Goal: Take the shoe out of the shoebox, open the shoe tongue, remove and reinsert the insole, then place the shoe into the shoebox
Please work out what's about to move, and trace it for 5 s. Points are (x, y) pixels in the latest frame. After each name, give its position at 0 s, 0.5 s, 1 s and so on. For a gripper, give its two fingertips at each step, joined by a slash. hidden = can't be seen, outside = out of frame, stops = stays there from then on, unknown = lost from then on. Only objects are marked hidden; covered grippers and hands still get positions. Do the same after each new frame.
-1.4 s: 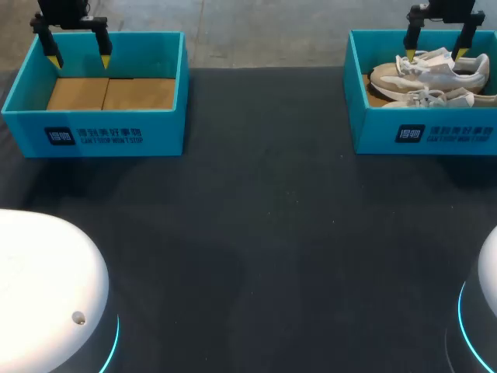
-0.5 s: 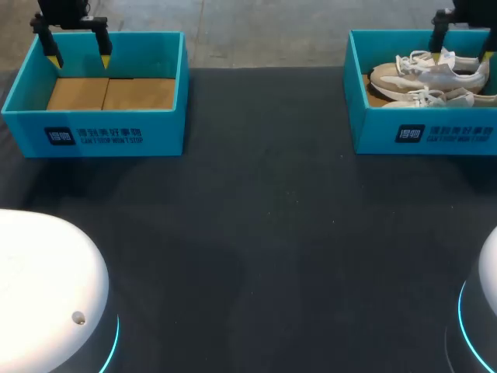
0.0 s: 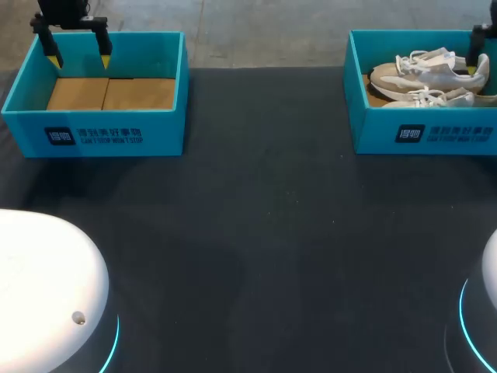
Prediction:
white sneaker: (441, 114) (441, 114) (441, 114) (441, 114) (442, 114) (444, 114) (446, 111) (449, 95) (455, 75) (459, 58) (458, 51)
robot's right gripper: (473, 76)/outside (485, 86)/outside (491, 93)/outside (492, 96)/outside (490, 103)/outside (492, 111)/outside outside outside outside outside outside

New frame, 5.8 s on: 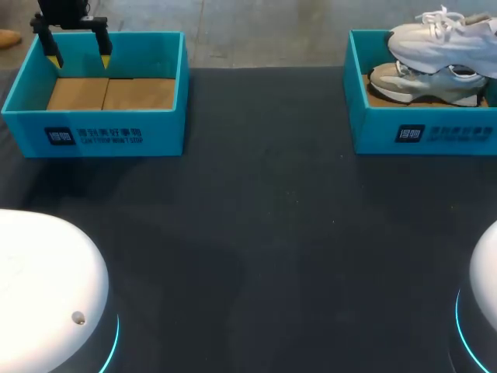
white sneaker: (457, 47) (454, 47) (434, 47) (397, 53) (362, 78) (328, 108) (301, 149) (284, 176) (276, 194) (266, 217) (262, 227)
robot's right gripper: outside outside outside (469, 38)/(474, 37) (442, 56)/(446, 56) (407, 93)/(411, 92) (380, 131)/(385, 130) (364, 155)/(369, 154) (350, 178)/(354, 177) (336, 202)/(340, 202) (326, 215)/(330, 215)

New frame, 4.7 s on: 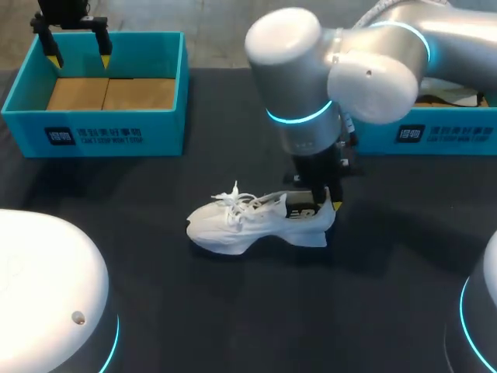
robot's right gripper: (330, 208)/(334, 208) (323, 215)/(333, 215) (309, 209)/(349, 205) (315, 188)/(361, 182) (326, 174)/(375, 166) (325, 174)/(373, 165) (317, 159)/(363, 143) (314, 145)/(352, 118) (323, 148)/(343, 111) (328, 148)/(344, 110) (331, 157)/(341, 119)

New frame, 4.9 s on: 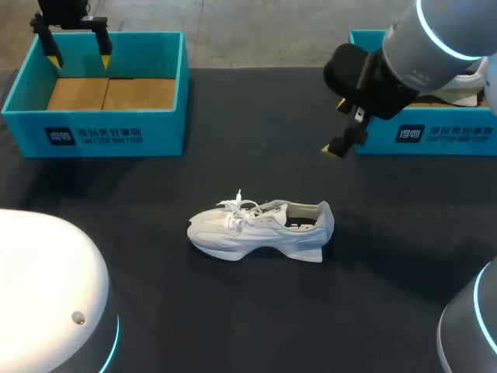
robot's right gripper: (329, 152)/(341, 114) (352, 179)/(358, 142) (370, 217)/(371, 179) (385, 226)/(383, 188) (391, 231)/(388, 193) (393, 237)/(390, 197) (393, 236)/(390, 197) (390, 236)/(386, 197) (361, 232)/(362, 196) (339, 242)/(342, 207) (324, 247)/(329, 213)

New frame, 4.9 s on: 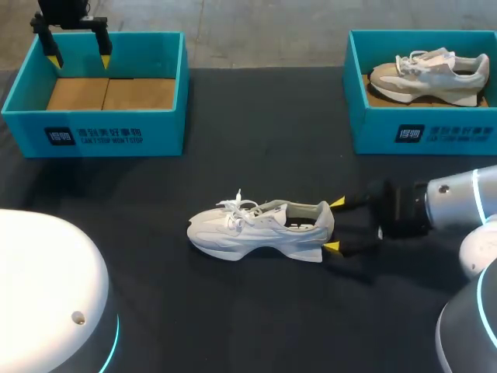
white sneaker: (262, 230) (262, 230) (262, 230) (266, 228) (271, 227) stops
robot's left gripper: (64, 65)/(104, 64) (64, 65)/(104, 64) (64, 65)/(104, 64) (64, 65)/(104, 64) (64, 65)/(104, 64) (64, 65)/(104, 64) (64, 65)/(104, 64) (64, 65)/(104, 64) (64, 65)/(104, 64) (75, 77)/(117, 73) (101, 104)/(145, 99)
robot's right gripper: (327, 246)/(332, 211) (313, 249)/(318, 215) (303, 249)/(307, 216) (303, 249)/(305, 221) (317, 239)/(316, 212) stops

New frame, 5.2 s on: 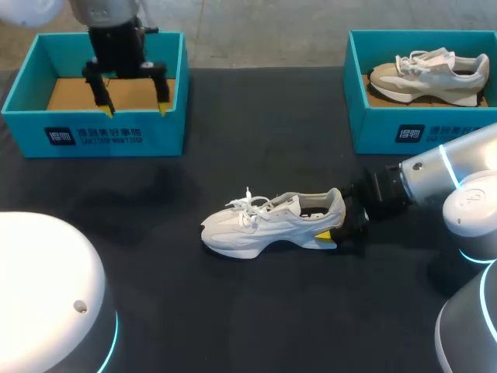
robot's left gripper: (116, 114)/(160, 111) (130, 125)/(175, 124) (130, 125)/(175, 124) (154, 142)/(199, 142) (193, 163)/(236, 161) (227, 174)/(270, 176) (249, 182)/(291, 189) (263, 189)/(303, 197) (267, 198)/(306, 209) (256, 201)/(294, 210) (244, 198)/(285, 204)

